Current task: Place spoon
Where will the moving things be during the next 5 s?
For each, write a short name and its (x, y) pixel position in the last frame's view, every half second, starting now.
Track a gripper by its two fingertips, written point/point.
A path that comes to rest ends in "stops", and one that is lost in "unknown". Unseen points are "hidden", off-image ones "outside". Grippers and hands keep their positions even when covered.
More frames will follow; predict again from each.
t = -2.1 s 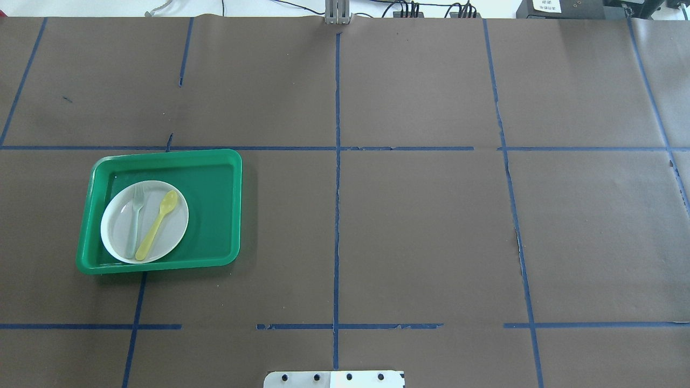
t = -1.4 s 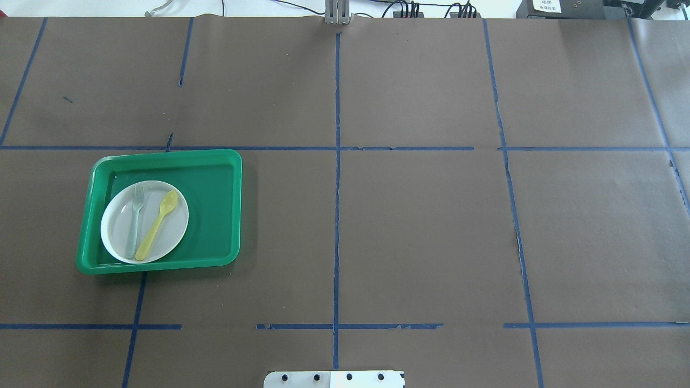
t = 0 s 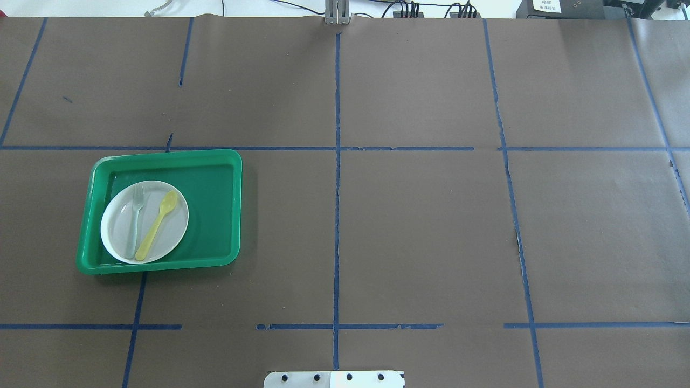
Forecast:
robot's left gripper: outside (57, 160)/(102, 159) (129, 189)/(170, 186) (146, 202)/(181, 201) (147, 208)/(176, 208) (144, 213)/(171, 214) (145, 217)/(171, 217) (146, 218)/(171, 219) (151, 219)/(168, 219) (156, 219)/(162, 220) (139, 216)/(144, 217)

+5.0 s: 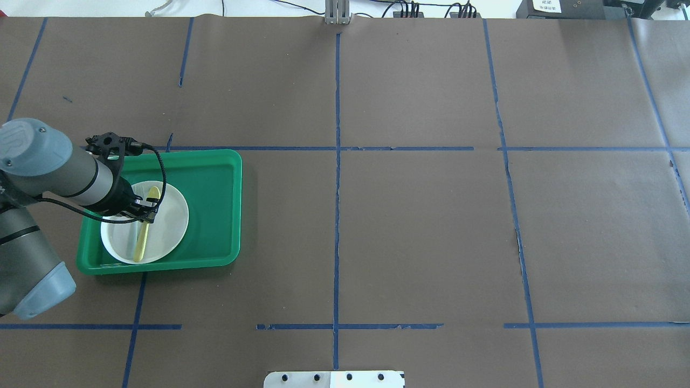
yellow plastic spoon: (147, 223) (139, 200) (162, 203) (189, 209) (206, 215) (208, 218) stops
robot's left gripper: (136, 214)/(142, 214) (134, 195)/(140, 196) (182, 192)/(188, 192) (203, 201)/(208, 201) (204, 211)/(210, 211) (205, 214)/(211, 213) (202, 210)/(218, 209) (167, 175)/(209, 174) (93, 117)/(140, 122) outside/(13, 117) outside

